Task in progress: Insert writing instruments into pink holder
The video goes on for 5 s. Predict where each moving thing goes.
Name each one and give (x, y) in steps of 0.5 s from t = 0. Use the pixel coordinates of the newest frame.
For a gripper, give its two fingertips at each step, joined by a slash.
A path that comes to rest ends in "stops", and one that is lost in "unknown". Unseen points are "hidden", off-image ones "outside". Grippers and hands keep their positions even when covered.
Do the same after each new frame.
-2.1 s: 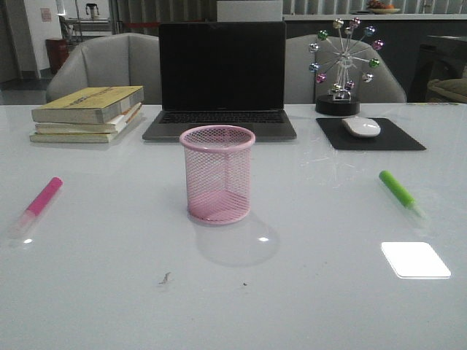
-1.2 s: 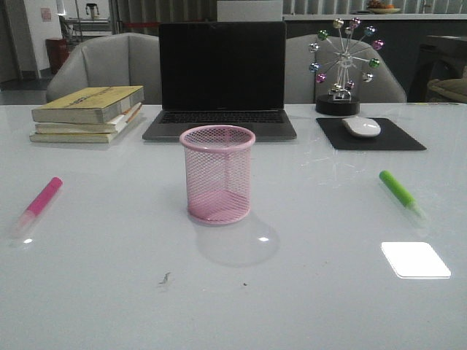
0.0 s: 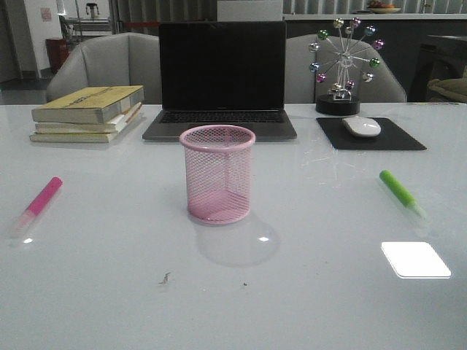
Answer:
green highlighter pen: (404, 195) (404, 195) (404, 195) (404, 195) (404, 195) (404, 195) (404, 195) (405, 194) (387, 149) (343, 76) (253, 40)
robot's right gripper: outside outside outside (416, 114)/(463, 114) (374, 149)/(413, 152) (371, 167)/(410, 169) (374, 173)/(404, 174) (377, 191)/(407, 192) (379, 188)/(398, 189) (325, 48)/(343, 49) (230, 5)/(249, 7)

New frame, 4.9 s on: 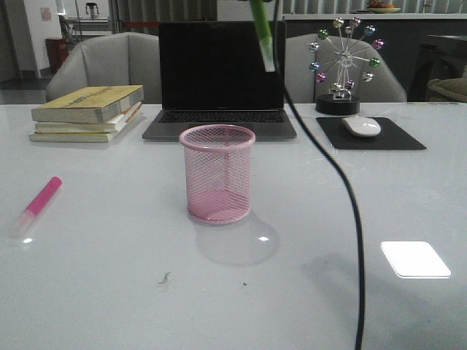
green highlighter pen: (261, 28) (217, 93) (213, 127) (209, 160) (215, 162) stops
robot's left gripper: outside outside outside outside outside outside outside outside outside (14, 156)/(52, 152) (34, 192)/(69, 191)
robot's right gripper: outside/(265, 0) (199, 55)/(219, 55) (200, 95)/(219, 93) (197, 68)/(227, 66) outside outside outside outside outside outside outside

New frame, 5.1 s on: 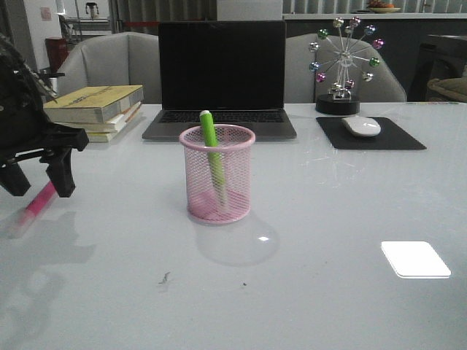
green highlighter pen: (215, 162) (215, 162) (215, 162) (215, 162) (215, 162) (215, 162) (215, 162) (215, 162) (223, 160) (230, 158) (230, 159)
pink highlighter pen: (36, 207) (36, 207) (41, 190) (55, 108) (93, 35) (155, 43) (202, 55) (205, 82) (210, 127) (214, 162) (214, 162)
robot's left gripper: (35, 192)/(70, 191) (40, 198)/(74, 198) (48, 200)/(63, 200) (62, 95)/(75, 94) outside outside (204, 53)/(219, 50) (205, 69)/(220, 67) (200, 62)/(223, 58) outside outside

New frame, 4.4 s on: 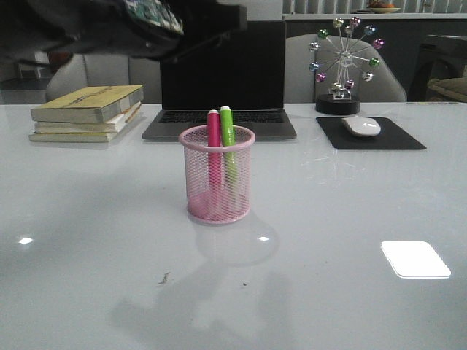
robot's left gripper: (192, 36)/(225, 30) outside outside outside outside stops

